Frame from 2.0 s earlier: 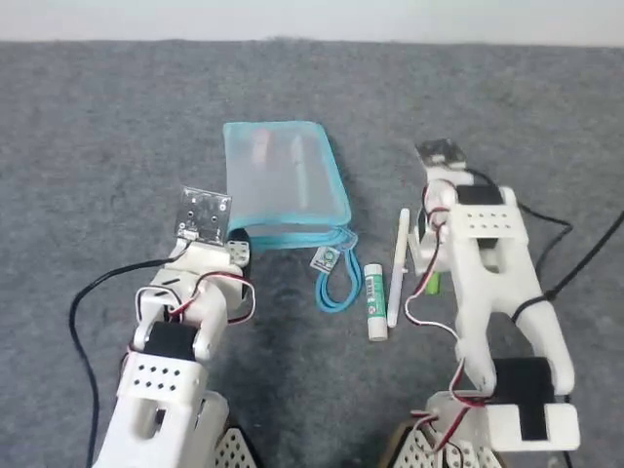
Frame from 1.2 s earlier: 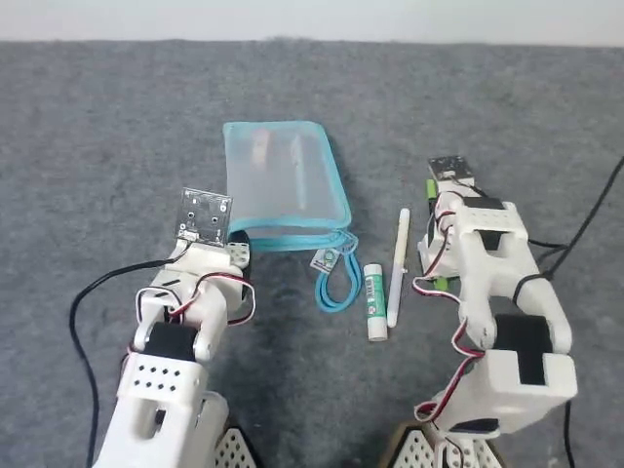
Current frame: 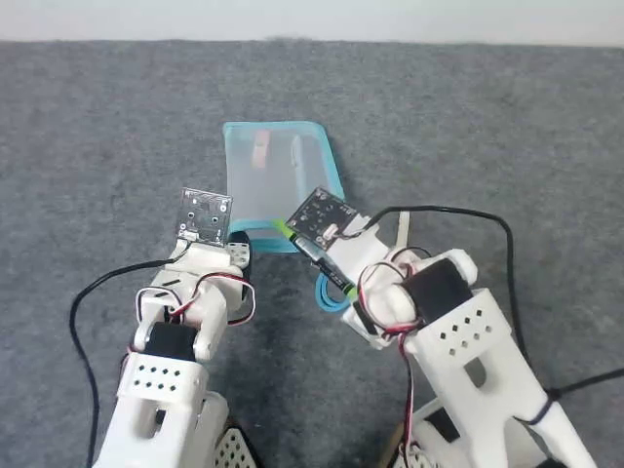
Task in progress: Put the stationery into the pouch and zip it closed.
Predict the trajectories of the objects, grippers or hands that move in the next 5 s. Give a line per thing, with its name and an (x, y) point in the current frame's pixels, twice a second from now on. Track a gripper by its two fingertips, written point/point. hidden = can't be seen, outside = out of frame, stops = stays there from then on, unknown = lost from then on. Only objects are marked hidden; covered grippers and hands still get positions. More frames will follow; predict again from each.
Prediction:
green and black marker: (317, 260) (305, 264) (321, 251) (316, 278) (307, 252) (291, 206) (272, 173) (278, 170) stops
cream white pen: (399, 267) (399, 267) (399, 267) (399, 267) (399, 267) (399, 267) (399, 267) (399, 267) (397, 267) (388, 266) (386, 265)
green and white glue stick: hidden hidden (375, 302) hidden (375, 302) (375, 302) (375, 302) (375, 302) (373, 302) (364, 302) (361, 302)
small pink eraser: (260, 148) (260, 148) (260, 148) (260, 148) (260, 148) (257, 149) (245, 150) (250, 147) stops
right gripper: (327, 274)/(337, 263) (320, 279)/(331, 268) (324, 261)/(335, 252) (326, 293)/(337, 282) (315, 266)/(325, 255) (292, 220)/(307, 209) (290, 200)/(319, 186) (371, 216)/(406, 206) (381, 275)/(412, 268) (373, 273)/(399, 269) (371, 272)/(393, 271)

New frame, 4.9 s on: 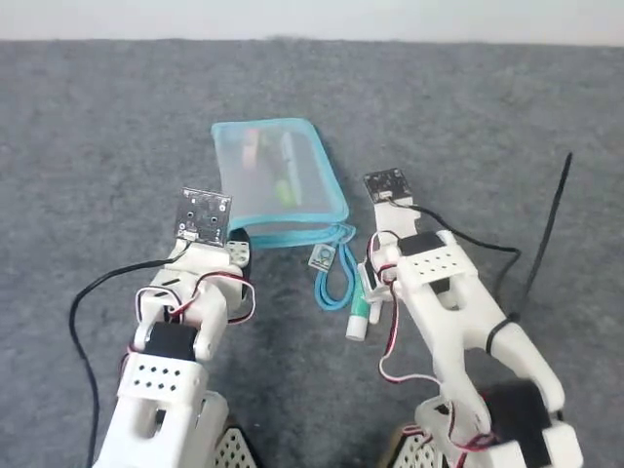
blue mesh zipper pouch: (278, 183) (278, 183) (279, 183) (279, 183) (279, 183) (279, 183) (275, 176) (265, 176) stops
green and black marker: (278, 170) (278, 170) (279, 170) (279, 170) (279, 170) hidden hidden (264, 162) stops
cream white pen: (386, 265) (384, 266) (390, 265) (404, 253) (325, 282) (314, 242) (278, 190) (249, 174) (237, 165) stops
light blue pen: (292, 169) (293, 169) (293, 169) (293, 169) (293, 169) hidden hidden (278, 162) stops
left gripper: (232, 227)/(240, 228) (232, 227)/(240, 228) (232, 227)/(240, 228) (232, 227)/(240, 228) (232, 227)/(240, 228) (235, 227)/(242, 228) (256, 227)/(263, 230) (227, 223)/(235, 225) (213, 222)/(221, 223) stops
right gripper: (371, 272)/(394, 271) (373, 273)/(390, 271) (383, 271)/(397, 268) (401, 263)/(414, 258) (334, 295)/(344, 284) (317, 253)/(328, 243) (287, 207)/(304, 195) (293, 198)/(321, 184) (339, 258)/(373, 244) (354, 282)/(386, 269) (346, 300)/(378, 287)

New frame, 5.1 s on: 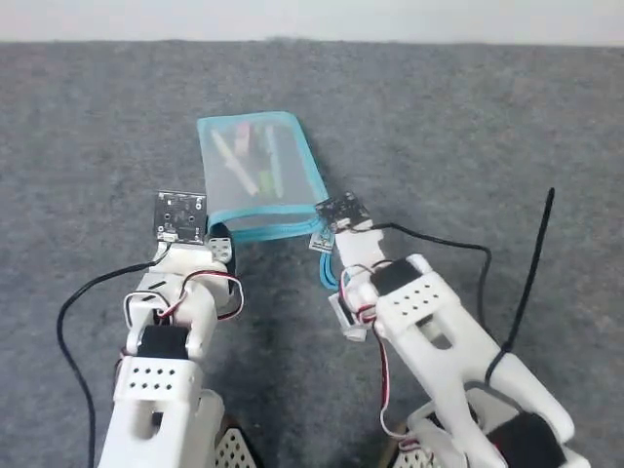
blue mesh zipper pouch: (261, 176) (263, 176) (263, 176) (263, 176) (263, 176) (263, 176) (263, 176) (263, 176) (270, 179) (282, 182) (293, 185)
cream white pen: (235, 163) (237, 163) (237, 163) (237, 163) (237, 163) (237, 163) (237, 163) (237, 163) (245, 165) (259, 168) (272, 171)
green and white glue stick: (361, 303) (346, 302) (343, 301) (349, 304) (372, 294) (406, 259) (418, 248) (416, 251) (390, 241) (349, 225) (307, 210)
left gripper: (212, 222)/(219, 223) (216, 222)/(223, 223) (216, 222)/(224, 223) (216, 222)/(224, 223) (216, 222)/(224, 223) (216, 222)/(224, 223) (216, 222)/(224, 223) (216, 222)/(224, 223) (227, 224)/(235, 226) (246, 227)/(253, 229) (264, 230)/(271, 233)
right gripper: (343, 304)/(376, 291) (375, 281)/(406, 273) (354, 268)/(387, 272) (331, 283)/(363, 301) (358, 279)/(384, 288) (394, 250)/(416, 249) (407, 245)/(428, 240) (406, 252)/(426, 246) (382, 247)/(402, 238) (344, 235)/(362, 224) (305, 223)/(323, 210)

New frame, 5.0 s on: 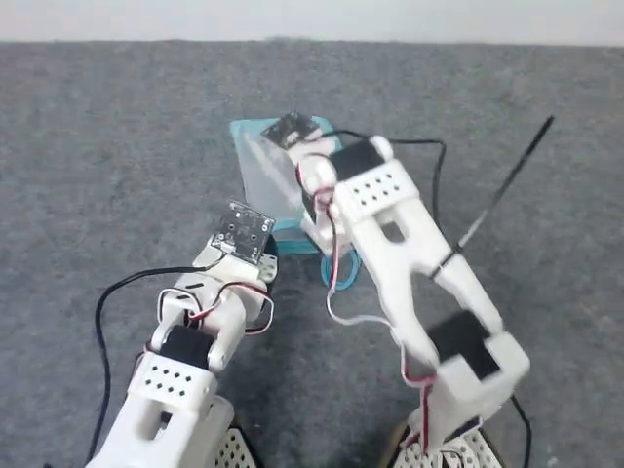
blue mesh zipper pouch: (293, 185) (279, 180) (273, 178) (273, 178) (273, 178) (274, 177) (294, 183) (306, 193) (315, 203) (324, 213) (327, 218)
green and black marker: hidden hidden (283, 160) (283, 160) (283, 160) (284, 160) hidden hidden hidden (343, 210) (344, 213)
cream white pen: (272, 171) (255, 173) (246, 169) (246, 169) (246, 169) (246, 168) (273, 169) (288, 176) (299, 183) (310, 191) (314, 195)
green and white glue stick: (307, 210) (290, 187) (276, 175) (275, 175) (275, 175) (276, 173) hidden hidden hidden (315, 208) (315, 211)
small pink eraser: hidden (248, 147) (249, 142) (249, 142) (249, 142) (249, 142) (284, 143) (308, 153) (328, 165) (348, 177) (355, 183)
light blue pen: hidden hidden (297, 159) (297, 159) (297, 159) (299, 158) (324, 169) (338, 183) (347, 197) (357, 212) (361, 218)
left gripper: (264, 230)/(271, 233) (264, 231)/(271, 234) (247, 227)/(254, 230) (245, 227)/(252, 230) (245, 227)/(252, 230) (243, 226)/(250, 229) (241, 227)/(249, 229) (237, 228)/(245, 230) (233, 230)/(240, 232) (228, 232)/(236, 234) (227, 233)/(235, 235)
right gripper: (305, 223)/(323, 210) (290, 204)/(312, 189) (311, 190)/(341, 176) (325, 215)/(356, 202) (323, 232)/(350, 216) (336, 230)/(350, 221) (321, 254)/(331, 246) (307, 274)/(316, 266) (296, 292)/(304, 282) (285, 309)/(291, 299) (286, 322)/(292, 311)

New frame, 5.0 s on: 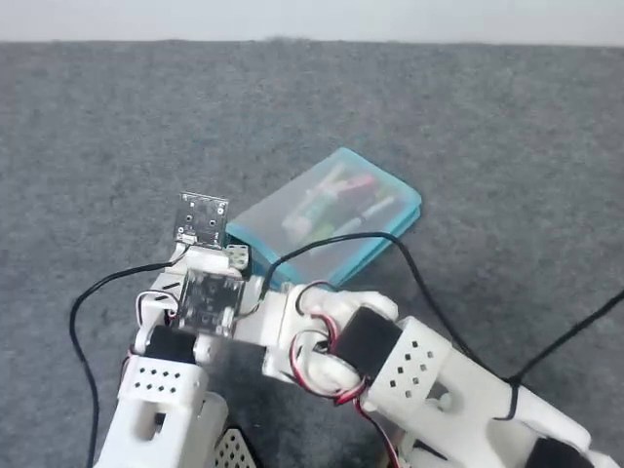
blue mesh zipper pouch: (327, 218) (327, 216) (315, 211) (313, 208) (307, 199) (301, 193) (303, 181) (315, 162) (321, 166) (311, 188) (318, 185)
green and black marker: (344, 213) (345, 210) (332, 197) (331, 196) (324, 190) (318, 181) hidden hidden hidden (330, 192) (335, 183)
cream white pen: (314, 195) (314, 192) (293, 180) (292, 180) (284, 178) (275, 173) (276, 165) (291, 148) hidden hidden (297, 162)
green and white glue stick: (315, 211) (315, 208) (302, 199) (301, 198) (293, 195) (288, 188) hidden hidden hidden hidden hidden
small pink eraser: (355, 183) (357, 176) (330, 163) (328, 162) (317, 157) (306, 153) (307, 144) hidden hidden (328, 157) (332, 153)
light blue pen: (361, 218) (357, 214) (340, 205) (340, 204) (338, 198) (330, 187) (335, 176) hidden hidden (347, 200) (351, 193)
left gripper: (227, 233)/(235, 235) (230, 233)/(238, 235) (230, 234)/(238, 236) (231, 236)/(239, 238) (229, 235)/(237, 237) (227, 229)/(235, 231) (212, 218)/(243, 224) (213, 221)/(265, 233) (261, 240)/(331, 277) (291, 248)/(307, 255) (274, 241)/(282, 244)
right gripper: (286, 322)/(292, 311) (304, 341)/(311, 324) (331, 361)/(347, 305) (330, 296)/(365, 234) (325, 262)/(354, 214) (325, 247)/(343, 222) (333, 224)/(344, 213) (345, 204)/(355, 195) (345, 211)/(355, 203) (331, 233)/(340, 224) (339, 230)/(349, 221)

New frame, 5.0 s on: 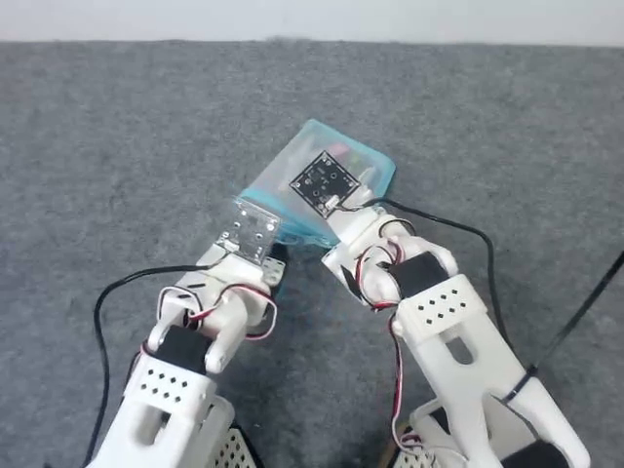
blue mesh zipper pouch: (318, 185) (335, 185) (352, 185) (370, 185) (377, 193) (380, 213) stops
green and black marker: (335, 183) (352, 181) (369, 180) (387, 179) (395, 185) (404, 197) stops
cream white pen: (297, 162) (312, 163) (326, 165) (340, 168) (349, 174) (352, 187) stops
green and white glue stick: hidden hidden hidden (368, 185) (375, 193) (379, 210) stops
small pink eraser: (332, 153) (343, 151) (354, 149) (366, 147) (373, 149) (377, 160) stops
light blue pen: (351, 193) (368, 189) (387, 186) (406, 183) (412, 190) (420, 206) stops
left gripper: (274, 241)/(282, 244) (272, 239)/(280, 243) (277, 240)/(285, 244) (283, 241)/(291, 245) (274, 235)/(290, 241) (252, 224)/(288, 238) (247, 217)/(289, 229) (219, 259)/(254, 269) (178, 281)/(195, 281) (175, 284)/(183, 282) (175, 284)/(183, 282)
right gripper: (339, 230)/(349, 221) (358, 231)/(368, 223) (377, 233)/(388, 224) (396, 234)/(407, 226) (394, 244)/(411, 233) (388, 269)/(420, 249) (411, 279)/(440, 264) (420, 298)/(437, 290) (451, 307)/(463, 303) (489, 314)/(500, 314) (489, 314)/(500, 314)

